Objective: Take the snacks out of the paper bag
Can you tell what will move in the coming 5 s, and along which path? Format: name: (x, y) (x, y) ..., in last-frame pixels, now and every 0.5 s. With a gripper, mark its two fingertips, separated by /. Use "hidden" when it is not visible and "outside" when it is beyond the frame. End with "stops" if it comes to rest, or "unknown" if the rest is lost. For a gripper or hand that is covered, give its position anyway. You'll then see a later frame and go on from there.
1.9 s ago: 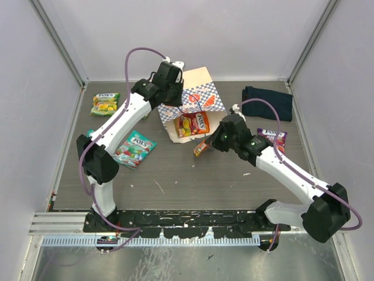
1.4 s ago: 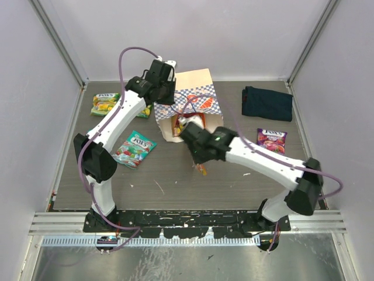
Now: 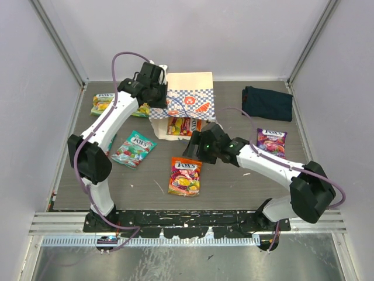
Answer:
orange Fox's candy packet: (184, 125) (184, 125) (185, 125) (185, 124) (190, 123) (206, 133) (219, 171) (228, 190) (235, 182) (224, 168) (214, 161)
robot's left gripper: (166, 107)/(166, 107) (180, 107)/(180, 107) (180, 107)/(181, 107) (181, 108)/(181, 108) (180, 108)/(180, 108) (180, 107)/(180, 107) (179, 108)/(179, 109) (175, 113)/(176, 113) stops
robot's right gripper: (183, 155)/(198, 159) (193, 131)/(200, 139) (197, 130)/(204, 136) (197, 131)/(197, 131) (198, 119)/(198, 119) (208, 121)/(208, 121) (223, 159)/(224, 159) (223, 174)/(223, 174) (237, 174)/(237, 174) (204, 152)/(204, 153) (232, 177)/(232, 177)

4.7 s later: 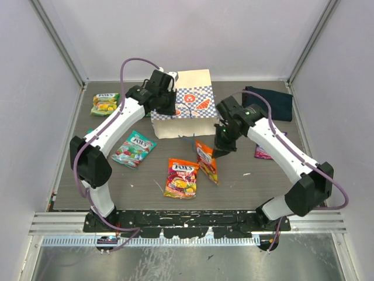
checkered paper bag: (185, 105) (185, 105) (184, 105) (187, 109) (192, 115) (194, 117) (194, 115) (192, 115) (188, 112) (190, 104) (205, 100)
orange Fox's candy packet: (207, 162) (220, 161) (225, 161) stops
purple Fox's candy packet: hidden hidden hidden (190, 118) hidden hidden hidden (182, 125) (187, 133) (229, 143) (257, 156)
robot's left gripper: (174, 113)/(175, 113) (174, 114)/(174, 114) (172, 114)/(172, 114) (181, 96)/(182, 97) (200, 99)/(200, 99) (200, 105)/(201, 105) (204, 110)/(205, 110) (202, 112)/(202, 112) (187, 95)/(187, 95) (196, 82)/(197, 81) (205, 52)/(205, 52)
robot's right gripper: (213, 157)/(213, 157) (241, 169)/(241, 169) (233, 149)/(250, 149) (210, 124)/(223, 132) (186, 121)/(192, 131) (192, 127)/(196, 136) (180, 116)/(184, 128) (179, 123)/(179, 123) (191, 128)/(191, 128) (240, 145)/(240, 145) (260, 137)/(270, 148)

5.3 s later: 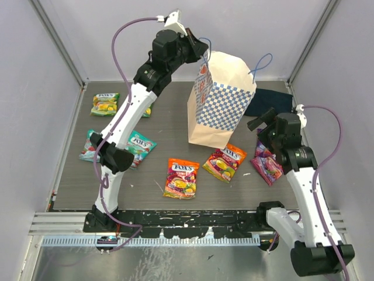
checkered paper bag: (219, 98) (205, 102) (200, 100) (196, 97) (196, 96) (200, 96) (201, 95) (201, 92) (200, 83) (198, 77) (197, 72)
robot's left gripper: (206, 45)/(206, 45) (200, 71)/(200, 71) (193, 64)/(193, 64) (185, 51)/(186, 51) (190, 61)/(196, 58) (138, 26)/(155, 18) (128, 105)/(149, 106) (162, 125)/(179, 131) (168, 118)/(185, 123) (170, 98)/(186, 101) (158, 111)/(175, 111)
robot's right gripper: (250, 123)/(264, 139) (243, 98)/(258, 114) (228, 81)/(244, 92) (223, 91)/(223, 91) (191, 98)/(198, 102) (192, 70)/(214, 78) (227, 125)/(248, 133) (221, 133)/(239, 140) (216, 125)/(233, 130) (208, 105)/(223, 110) (213, 111)/(229, 118)

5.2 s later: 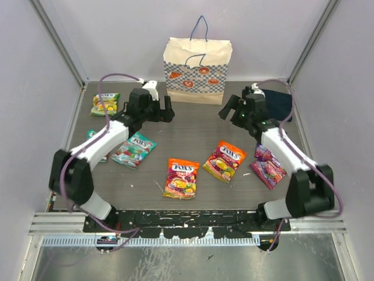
orange Fox's candy packet: (181, 179) (181, 179) (181, 179) (181, 175) (178, 159) (176, 143) (178, 131) (173, 129) stops
orange Fox's candy packet: (224, 161) (224, 161) (224, 161) (223, 159) (217, 153) (210, 146) (208, 136) (210, 133) (213, 129) stops
robot's left gripper: (156, 112)/(174, 114) (163, 156)/(182, 165) (167, 166)/(187, 173) (170, 178)/(190, 183) (168, 176)/(188, 178) (165, 149)/(183, 150) (167, 134)/(185, 137) (161, 134)/(180, 134) (160, 132)/(178, 134) (141, 109)/(162, 109) (113, 148)/(134, 148)
robot's right gripper: (220, 113)/(237, 121) (224, 146)/(243, 155) (218, 158)/(237, 167) (216, 158)/(233, 166) (213, 157)/(229, 161) (202, 149)/(219, 146) (200, 138)/(216, 135) (204, 133)/(220, 132) (206, 127)/(223, 127) (209, 103)/(227, 105) (211, 116)/(228, 120)

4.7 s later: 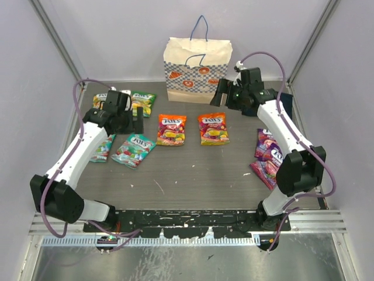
teal Fox's candy packet: (134, 149) (134, 149) (133, 149) (134, 146) (134, 143) (134, 141) (134, 140) stops
teal Fox's candy packet: (98, 146) (98, 146) (98, 146) (98, 146) (98, 146) (98, 146) (98, 146) (98, 144) (98, 140) stops
robot's left gripper: (121, 131)/(142, 131) (121, 147)/(140, 147) (127, 149)/(145, 148) (126, 146)/(145, 141) (127, 140)/(144, 133) (118, 124)/(138, 120) (88, 149)/(106, 139) (92, 149)/(109, 140) (93, 143)/(110, 133) (117, 137)/(137, 131) (123, 146)/(142, 144)
robot's right gripper: (211, 104)/(229, 107) (210, 117)/(228, 121) (210, 118)/(227, 123) (211, 119)/(228, 123) (211, 118)/(229, 123) (211, 119)/(228, 123) (209, 128)/(225, 132) (209, 128)/(225, 132) (210, 128)/(226, 132) (209, 129)/(225, 133) (210, 133)/(226, 137)

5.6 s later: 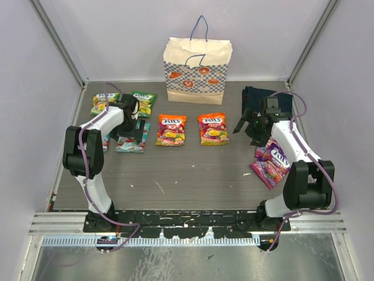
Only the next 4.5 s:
purple Fox's candy packet: (271, 144) (271, 144) (271, 145) (253, 148) (253, 148) (253, 147) (253, 147) (254, 145) (246, 142) (209, 154)
purple Fox's candy packet: (272, 167) (272, 167) (272, 167) (262, 171) (258, 177) stops
robot's left gripper: (119, 140)/(138, 143) (122, 116)/(143, 120) (118, 134)/(139, 137) (119, 135)/(140, 137) (119, 138)/(140, 140) (119, 140)/(140, 142) (117, 144)/(139, 146) (117, 146)/(139, 148) (118, 146)/(139, 148) (119, 143)/(140, 144)
robot's right gripper: (234, 133)/(250, 143) (268, 130)/(284, 143) (262, 136)/(278, 146) (244, 141)/(259, 148) (251, 139)/(253, 140) (251, 136)/(262, 140) (252, 142)/(256, 143) (254, 143)/(254, 143) (256, 131)/(256, 131) (202, 153)/(202, 153)

